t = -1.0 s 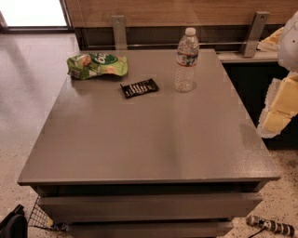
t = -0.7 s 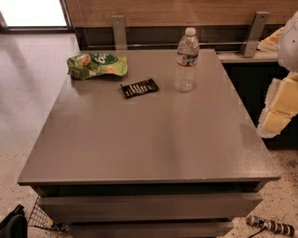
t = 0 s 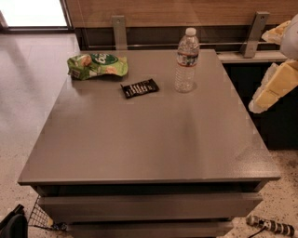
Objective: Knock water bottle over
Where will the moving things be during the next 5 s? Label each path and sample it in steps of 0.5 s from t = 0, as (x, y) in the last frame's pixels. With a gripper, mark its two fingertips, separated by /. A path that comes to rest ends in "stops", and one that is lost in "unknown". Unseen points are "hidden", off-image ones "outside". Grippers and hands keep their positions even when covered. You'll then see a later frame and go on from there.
robot gripper with yellow fingers: (254, 109)/(263, 37) (239, 93)/(257, 35) (220, 84)/(245, 43) (211, 79)/(238, 42) (203, 74)/(230, 41) (196, 71)/(223, 38) (187, 72)/(212, 41) (182, 69)/(202, 42) (177, 65)/(192, 43) (178, 59)/(183, 49) (177, 59)/(182, 49)

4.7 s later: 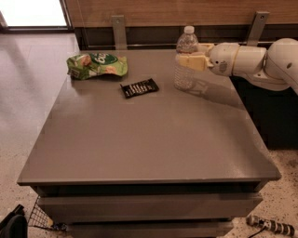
clear plastic water bottle: (186, 59) (185, 59) (187, 50) (191, 35) (199, 32) (208, 33) (214, 41) (215, 56) (211, 68) (204, 76) (194, 77)
robot gripper with yellow fingers: (177, 59)/(183, 49) (176, 59)/(181, 49) (177, 50)/(182, 40) (180, 37)/(184, 27) (185, 34)/(188, 24) (192, 36)/(194, 27) (197, 44)/(198, 34) (198, 57)/(199, 47) (195, 69)/(196, 58) (189, 76)/(189, 66) (179, 78)/(180, 67)

